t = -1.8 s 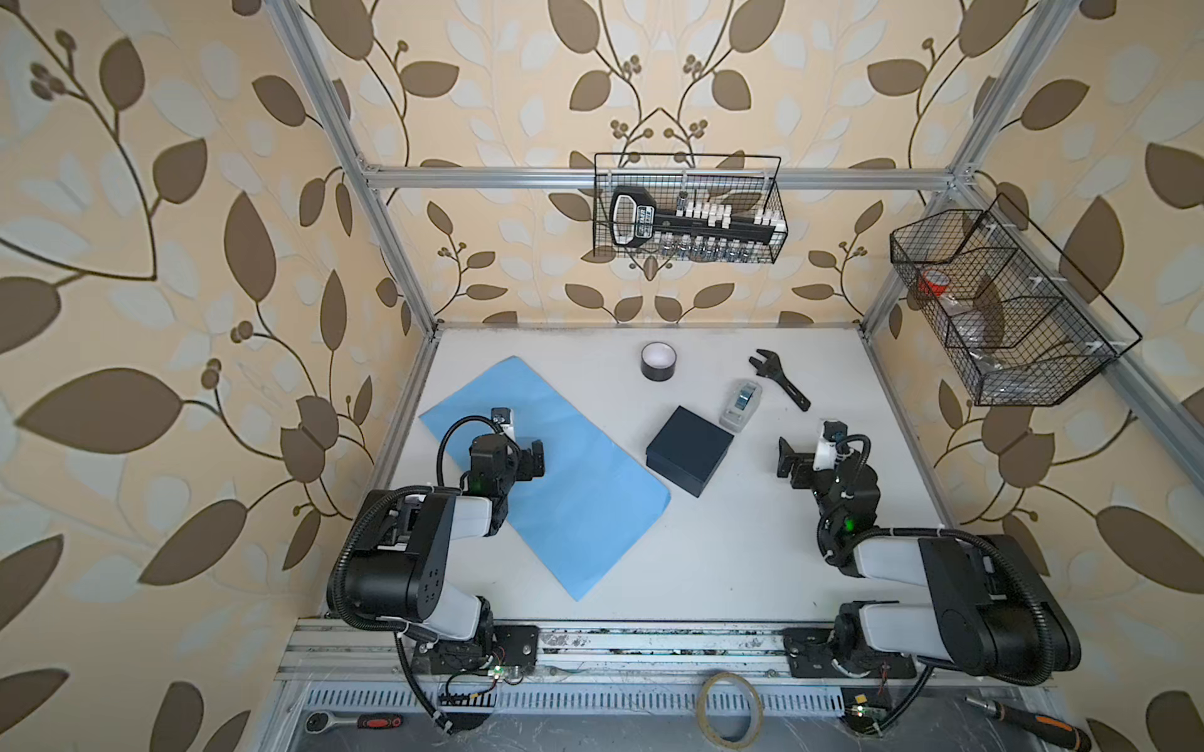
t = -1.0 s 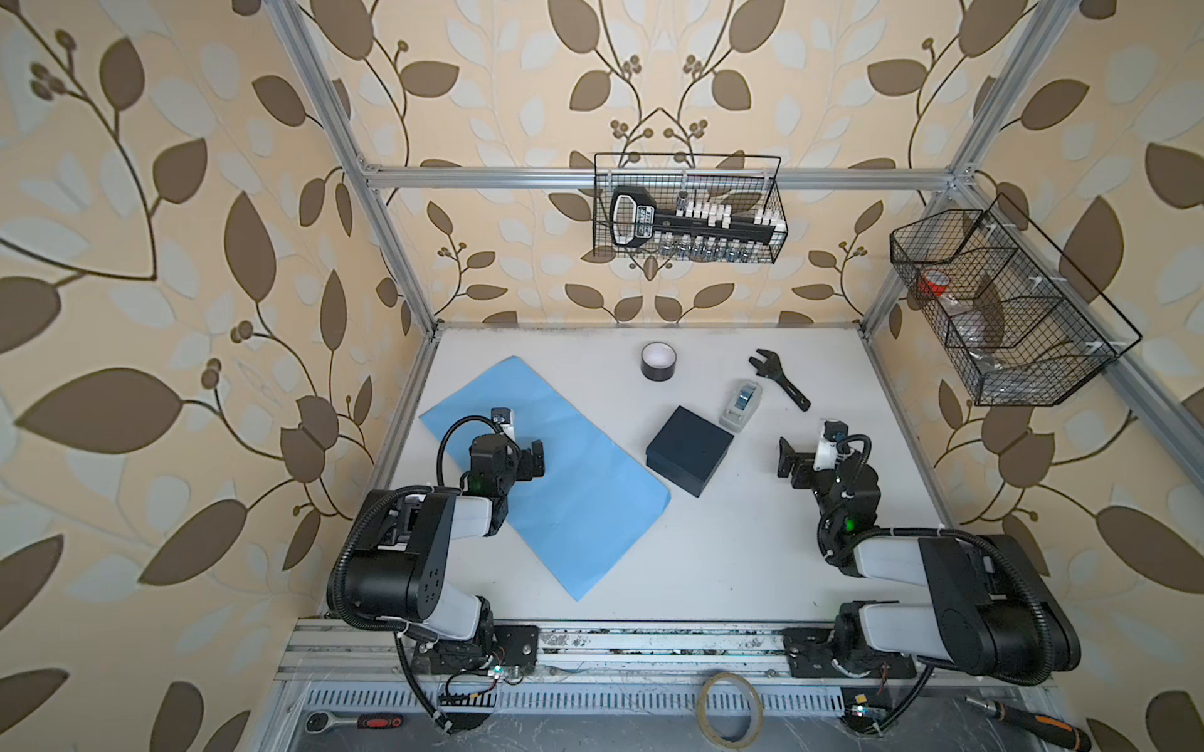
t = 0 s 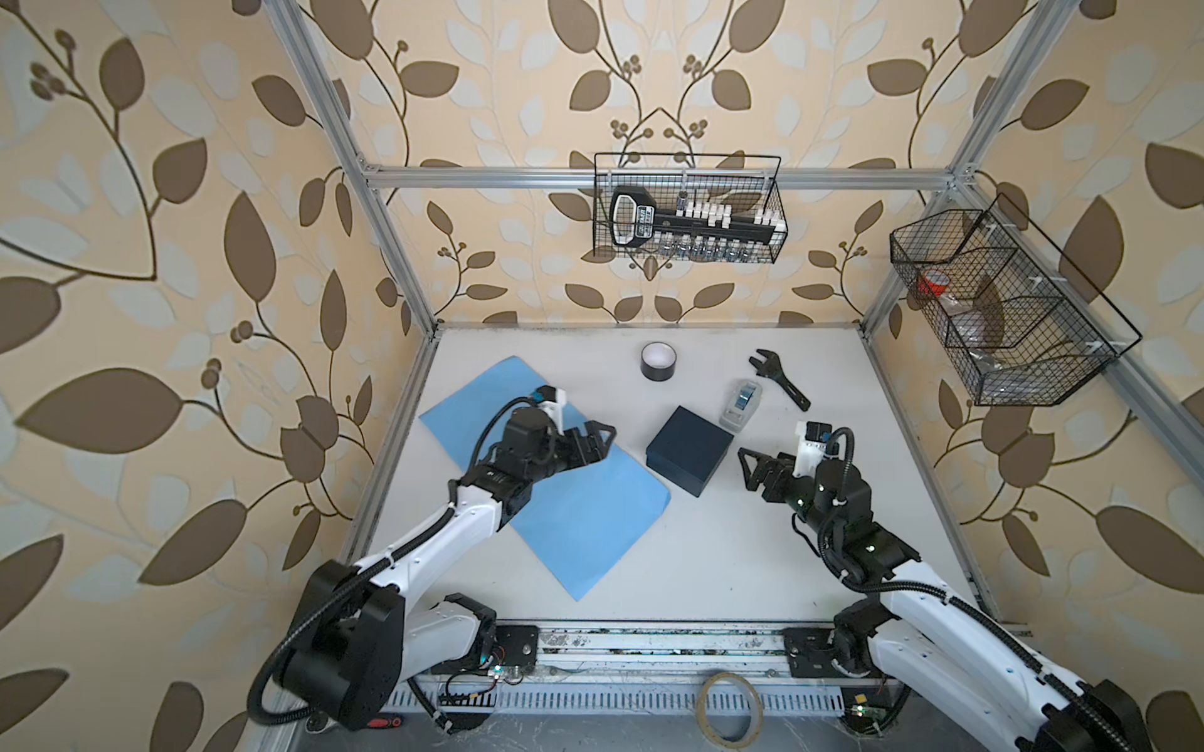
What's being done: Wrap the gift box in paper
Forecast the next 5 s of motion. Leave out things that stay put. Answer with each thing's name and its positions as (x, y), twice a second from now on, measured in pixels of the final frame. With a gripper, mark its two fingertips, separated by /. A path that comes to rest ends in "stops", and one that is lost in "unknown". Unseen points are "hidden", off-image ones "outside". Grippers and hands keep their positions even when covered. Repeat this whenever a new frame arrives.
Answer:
dark navy gift box: (689, 449) (689, 449) (741, 453) stops
blue wrapping paper: (546, 472) (546, 472) (546, 472) (546, 472) (546, 472) (546, 472) (546, 472) (546, 472) (557, 477) (585, 491) (584, 486)
left gripper: (604, 457)/(615, 431) (664, 449)/(666, 419) (726, 479)/(734, 453) (606, 453)/(615, 432) (594, 459)/(602, 442) (585, 471)/(592, 456) (583, 483)/(589, 469) (584, 482)/(590, 468) (587, 483)/(593, 468) (591, 489)/(600, 472) (593, 492)/(600, 475)
right gripper: (747, 487)/(739, 449) (737, 485)/(722, 457) (786, 464)/(775, 434) (711, 528)/(689, 494) (675, 531)/(658, 503) (655, 534)/(642, 509) (658, 536)/(645, 512) (655, 528)/(645, 509) (669, 516)/(663, 504) (709, 515)/(704, 506) (708, 495)/(705, 483)

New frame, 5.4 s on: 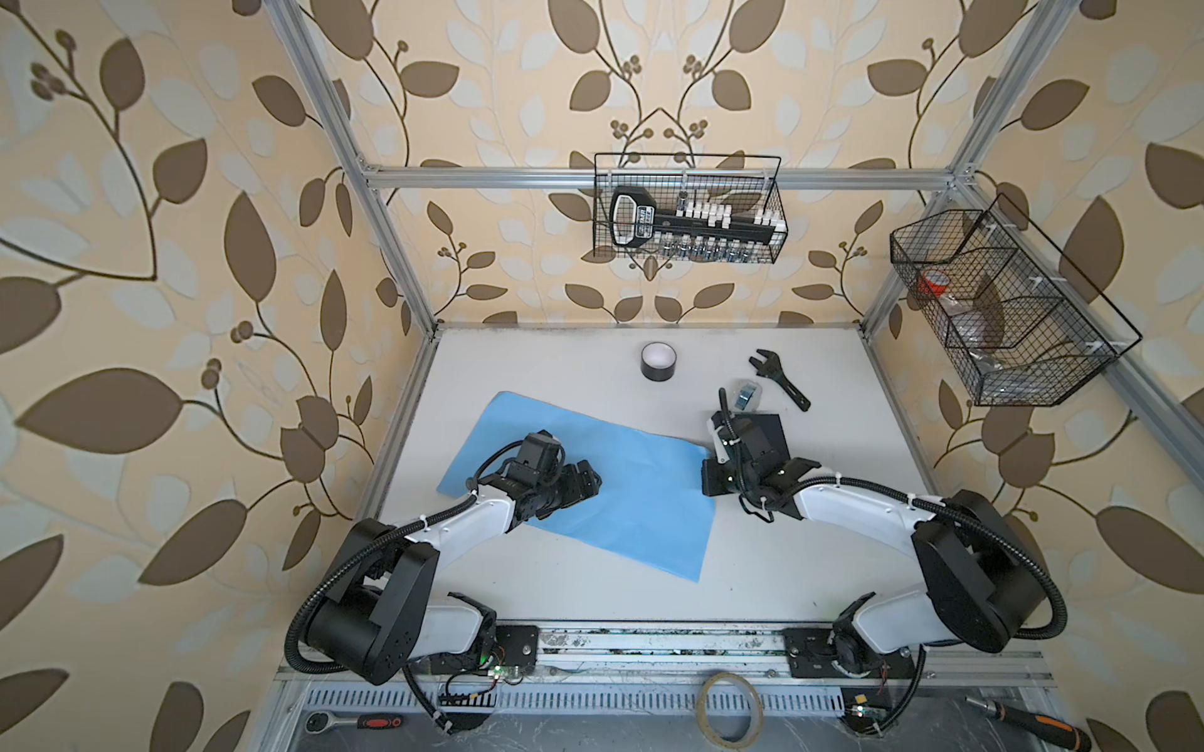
dark navy gift box: (751, 449) (759, 446) (764, 444) (765, 445) (767, 446) (760, 455) (759, 459) (760, 461) (756, 458) (751, 451) (694, 462)
blue wrapping paper: (583, 483) (607, 486) (612, 487) (591, 489) stops
left gripper: (595, 494)/(600, 478) (622, 504)/(628, 487) (630, 508)/(636, 490) (610, 505)/(614, 484) (643, 489)/(650, 468) (686, 478)/(693, 461) (709, 474)/(716, 459) (727, 473)/(734, 456) (731, 471)/(738, 454) (726, 470)/(734, 451) (670, 478)/(677, 461)
right gripper: (707, 479)/(705, 464) (714, 465)/(711, 451) (714, 454)/(710, 440) (704, 445)/(698, 431) (768, 430)/(761, 409) (780, 463)/(774, 439) (784, 479)/(777, 454) (791, 487)/(781, 463) (790, 488)/(778, 463) (783, 483)/(771, 459) (726, 491)/(715, 466)

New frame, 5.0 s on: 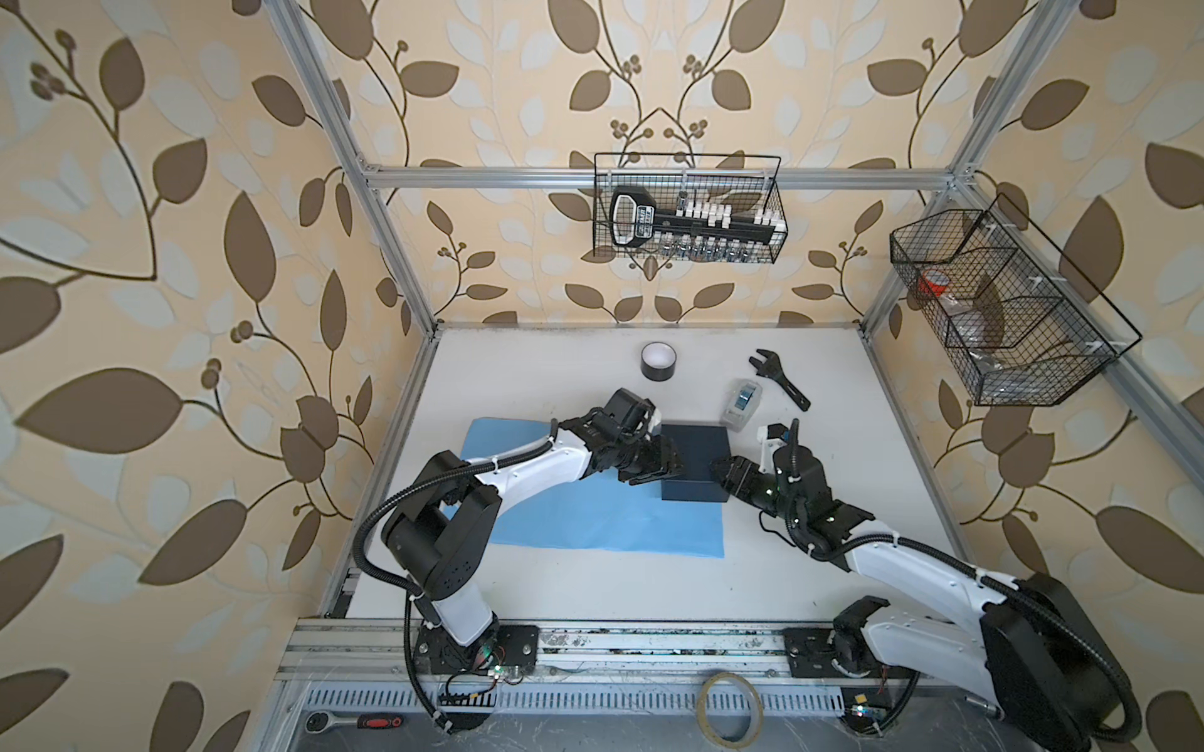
dark navy gift box: (694, 462) (633, 476) (626, 478) (626, 478) (626, 478) (626, 478) (628, 478) (635, 479) (638, 479) (631, 476) (624, 473)
blue wrapping paper: (587, 489) (587, 488) (585, 487) (585, 487) (585, 487) (585, 487) (588, 485) (592, 487) (600, 487) (610, 487) (621, 487)
left gripper: (670, 478)/(677, 461) (602, 488)/(610, 471) (579, 472)/(587, 454) (572, 481)/(579, 466) (574, 487)/(580, 472) (576, 488)/(581, 473) (594, 486)/(600, 469) (680, 484)/(687, 460) (724, 486)/(732, 471) (714, 479)/(722, 464) (704, 473)/(713, 458)
right gripper: (726, 491)/(715, 466) (673, 496)/(659, 474) (710, 479)/(693, 454) (712, 485)/(698, 467) (714, 487)/(699, 472) (710, 496)/(704, 488) (707, 493)/(701, 485) (715, 493)/(710, 485) (726, 493)/(720, 485) (733, 494)/(727, 487) (740, 494)/(734, 488)

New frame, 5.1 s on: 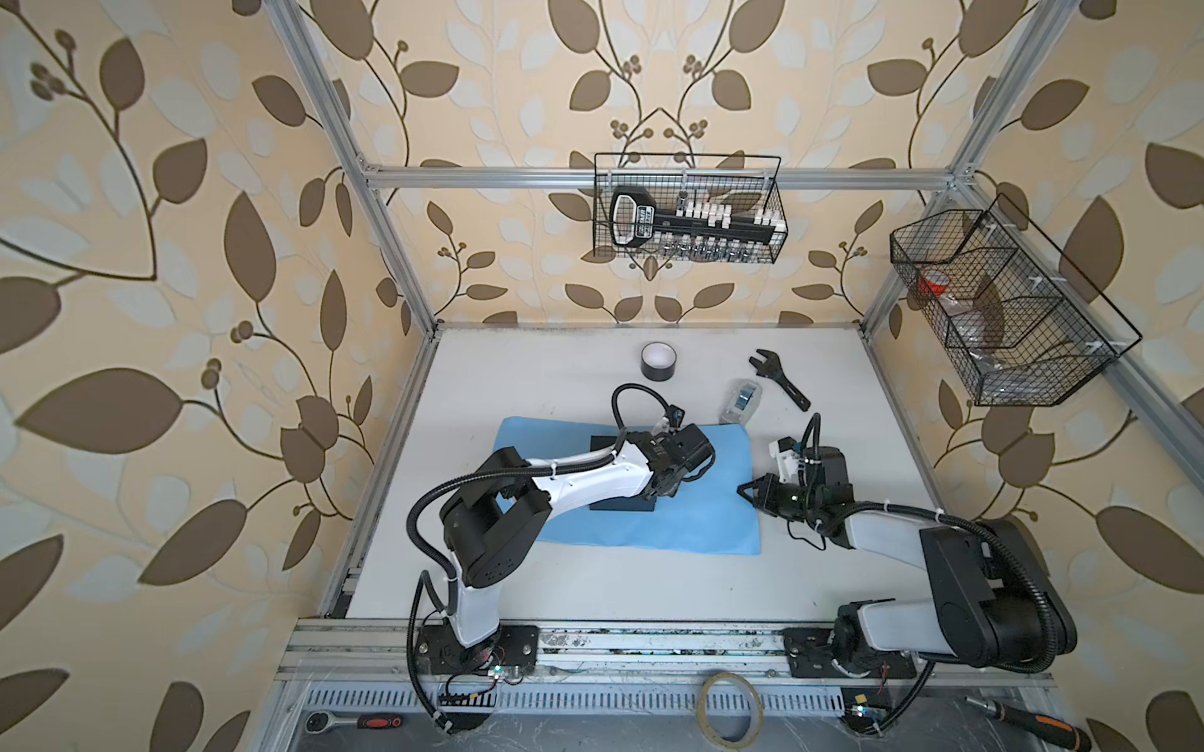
dark navy gift box: (623, 472) (628, 473) (633, 474) (641, 478) stops
blue wrapping paper: (623, 487) (629, 488) (635, 489) (641, 493) stops
left gripper: (702, 472)/(711, 457) (645, 484)/(653, 469) (589, 496)/(595, 481) (584, 500)/(591, 483) (593, 500)/(601, 481) (602, 488)/(615, 470) (611, 477)/(629, 459) (614, 472)/(633, 455) (613, 472)/(632, 455) (618, 464)/(635, 445) (628, 464)/(643, 443)
right gripper: (741, 494)/(736, 489) (746, 498)/(742, 491) (751, 501)/(748, 492) (760, 494)/(755, 484) (761, 488)/(754, 476) (727, 494)/(716, 477) (693, 500)/(678, 479) (686, 502)/(669, 478) (694, 502)/(674, 478) (734, 487)/(719, 463) (761, 478)/(748, 455)

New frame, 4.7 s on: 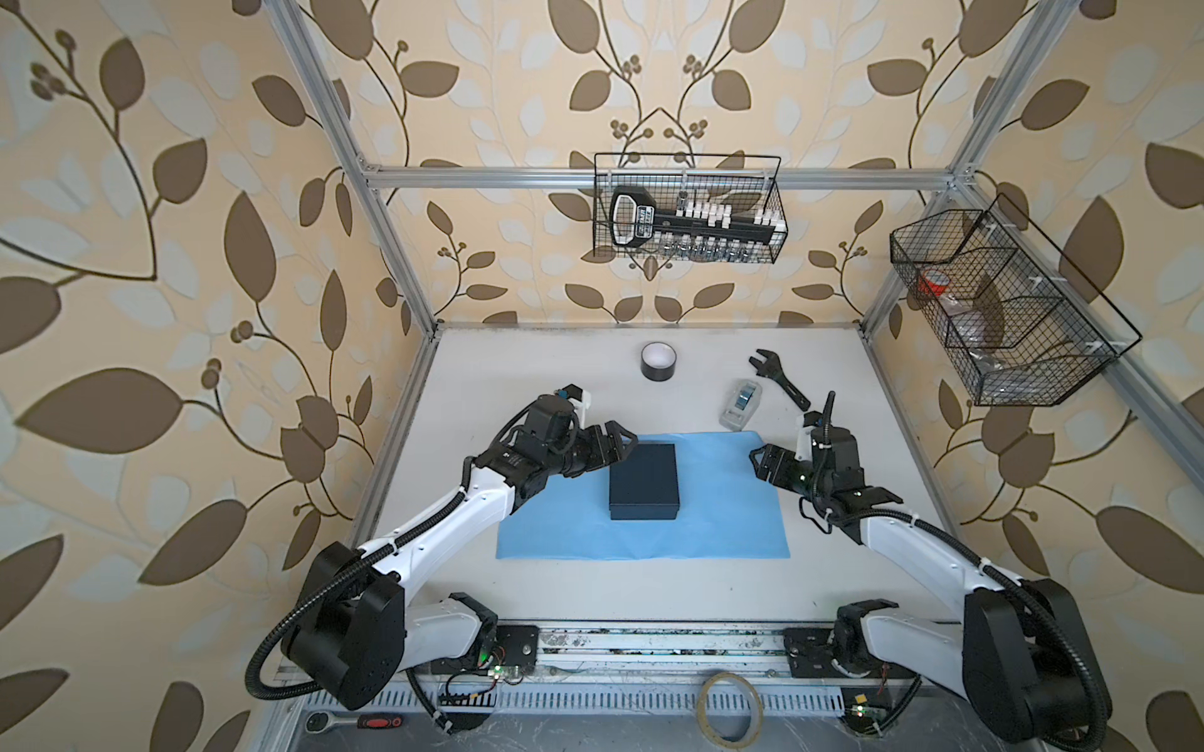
blue wrapping paper: (643, 496) (643, 496) (643, 496) (643, 496) (643, 495) (638, 494) (629, 494) (621, 494) stops
left gripper: (621, 459)/(638, 438) (634, 467)/(647, 447) (646, 475)/(657, 455) (657, 481)/(664, 462) (657, 481)/(664, 462) (667, 478)/(675, 461) (686, 474)/(694, 458) (704, 469)/(713, 455) (704, 462)/(713, 449) (698, 460)/(705, 449) (680, 456)/(685, 447)
right gripper: (760, 478)/(749, 453) (761, 479)/(747, 456) (763, 480)/(746, 460) (763, 482)/(746, 465) (760, 488)/(751, 478) (748, 490)/(743, 483) (732, 490)/(727, 482) (716, 489)/(711, 481) (705, 491)/(700, 483) stops

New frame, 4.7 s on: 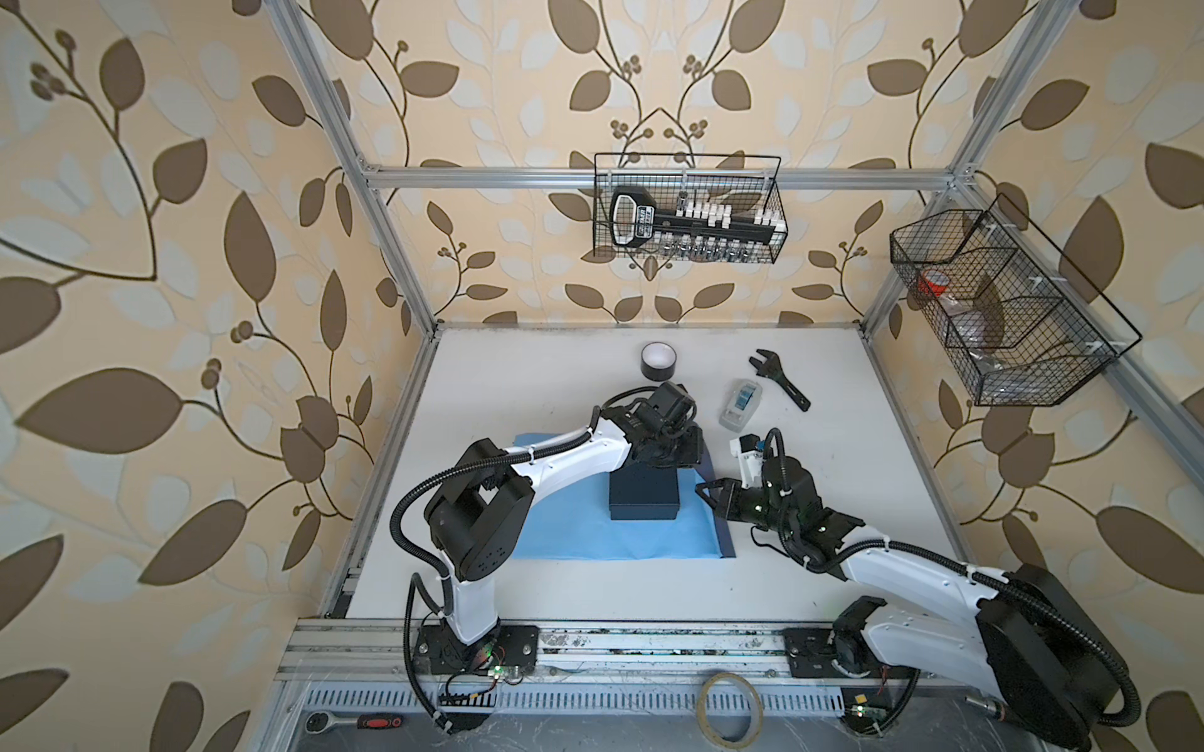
blue wrapping paper: (617, 494) (608, 493) (600, 492) (595, 491) (596, 494) (594, 496) (593, 495) (593, 494) (601, 493) (616, 489) (619, 489)
left gripper: (696, 459)/(702, 449) (669, 454)/(673, 446) (641, 449)/(645, 442) (623, 446)/(627, 440) (618, 448)/(622, 443) (610, 454)/(613, 449) (601, 467)/(609, 458) (606, 477)/(617, 467) (621, 479)/(631, 470) (636, 478)/(644, 470) (641, 476)/(649, 468)
right gripper: (700, 493)/(694, 487) (704, 494)/(691, 480) (708, 495)/(688, 472) (698, 492)/(675, 465) (674, 486)/(654, 462) (665, 493)/(645, 473) (659, 497)/(638, 478) (657, 498)/(635, 478) (671, 497)/(648, 475) (695, 495)/(672, 471) (700, 497)/(677, 475)

